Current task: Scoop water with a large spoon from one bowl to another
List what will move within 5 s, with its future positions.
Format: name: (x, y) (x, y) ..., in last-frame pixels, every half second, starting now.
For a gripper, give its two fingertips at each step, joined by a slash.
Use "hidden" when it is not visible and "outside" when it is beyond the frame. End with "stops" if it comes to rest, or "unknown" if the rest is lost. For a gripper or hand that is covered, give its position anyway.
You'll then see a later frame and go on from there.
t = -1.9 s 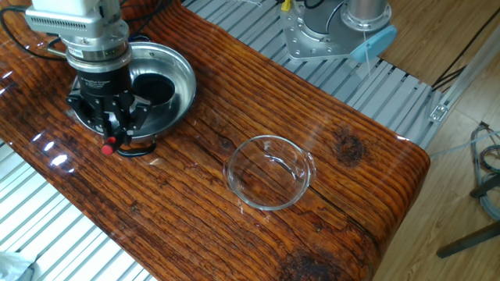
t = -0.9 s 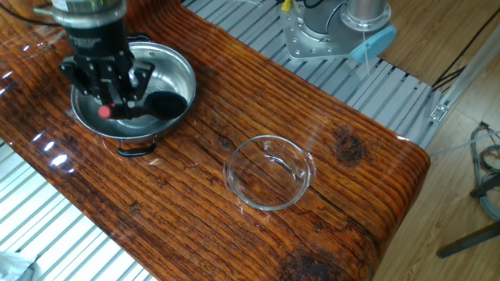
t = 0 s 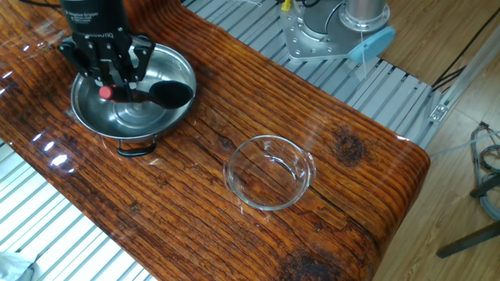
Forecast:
black spoon with red tip: (149, 94) (150, 88) (152, 83) (157, 82) (167, 87) (182, 100) (195, 112) (200, 117) (205, 122) (209, 127) (205, 132)
gripper: (124, 96)/(123, 96) (125, 88)/(124, 88) (126, 82)/(125, 82) (131, 80)/(130, 80) (138, 84)/(138, 84) (154, 96)/(153, 96) (170, 110)/(169, 110) (181, 123)/(180, 122) (184, 126)/(183, 126) (189, 127)/(189, 127) (189, 131)/(188, 131)

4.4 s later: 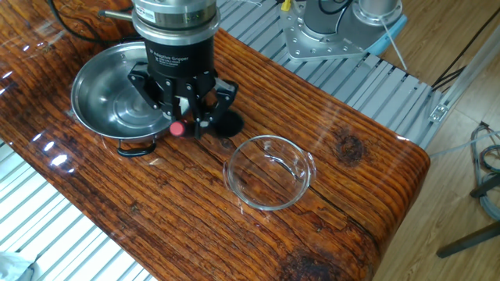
black spoon with red tip: (209, 126) (205, 131) (207, 130) (216, 128) (229, 132) (252, 152) (275, 172) (289, 184) (293, 189) (298, 194) (298, 190)
gripper: (189, 127)/(188, 127) (189, 131)/(189, 131) (190, 130)/(189, 130) (199, 126)/(198, 126) (216, 134)/(216, 134) (243, 156)/(242, 156) (267, 179)/(266, 179) (279, 195)/(278, 194) (287, 200)/(286, 200) (285, 197)/(284, 197) (283, 191)/(282, 191)

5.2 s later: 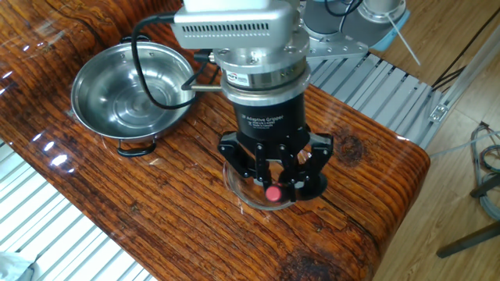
black spoon with red tip: (298, 189) (303, 184) (306, 178) (305, 173) (304, 170) (302, 166) (308, 164) (300, 159) (291, 157) stops
gripper: (284, 190)/(283, 190) (287, 185)/(287, 185) (291, 178)/(290, 178) (288, 168)/(287, 169) (286, 161)/(286, 161) (284, 155)/(283, 156) (288, 151)/(287, 151) (281, 145)/(280, 145) (268, 142)/(267, 142) (269, 142)/(268, 143) (273, 141)/(272, 142)

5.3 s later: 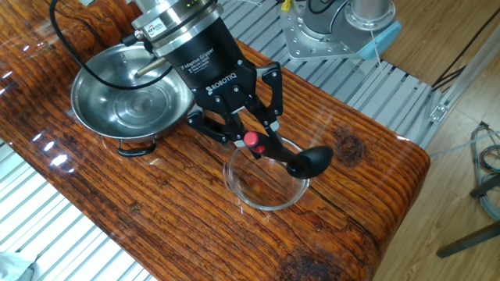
black spoon with red tip: (291, 158) (267, 148) (254, 146) (246, 147) (242, 149) (245, 151) (250, 157) (248, 160) (244, 163) stops
gripper: (271, 141)/(270, 142) (256, 140)/(256, 140) (237, 140)/(236, 140) (225, 143)/(224, 143) (216, 144)/(216, 144) (218, 146)/(217, 146) (220, 152)/(220, 152) (216, 156)/(215, 156) (211, 158)/(210, 158) (207, 157)/(206, 157) (208, 154)/(207, 154)

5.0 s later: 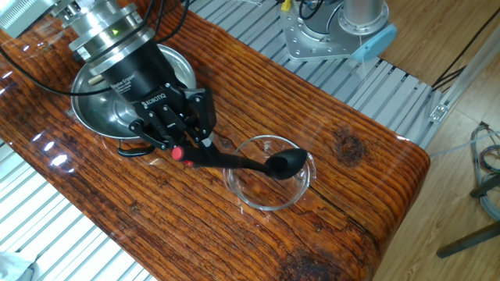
black spoon with red tip: (242, 162) (245, 161) (247, 159) (249, 159) (246, 159) (242, 160) (234, 160) (226, 162) (224, 161) (220, 156) (205, 141)
gripper: (208, 154)/(207, 154) (211, 150)/(211, 150) (215, 145)/(214, 145) (217, 139)/(216, 140) (218, 138)/(217, 139) (215, 140)/(214, 141) (200, 151)/(199, 151) (190, 154)/(190, 154) (187, 154)/(187, 154) (183, 148)/(183, 148) (172, 138)/(172, 138)

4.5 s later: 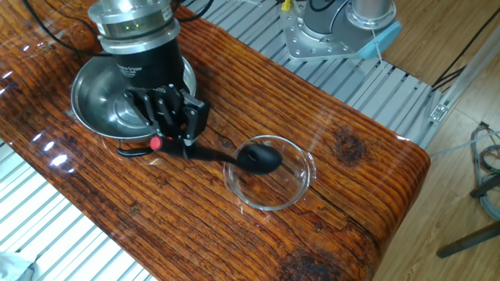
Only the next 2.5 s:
black spoon with red tip: (220, 156) (205, 141) (190, 126) (185, 119) (195, 121) (201, 123)
gripper: (183, 148)/(183, 148) (173, 138)/(172, 138) (155, 122)/(154, 122) (150, 115)/(149, 115) (159, 118)/(159, 118) (170, 121)/(169, 121)

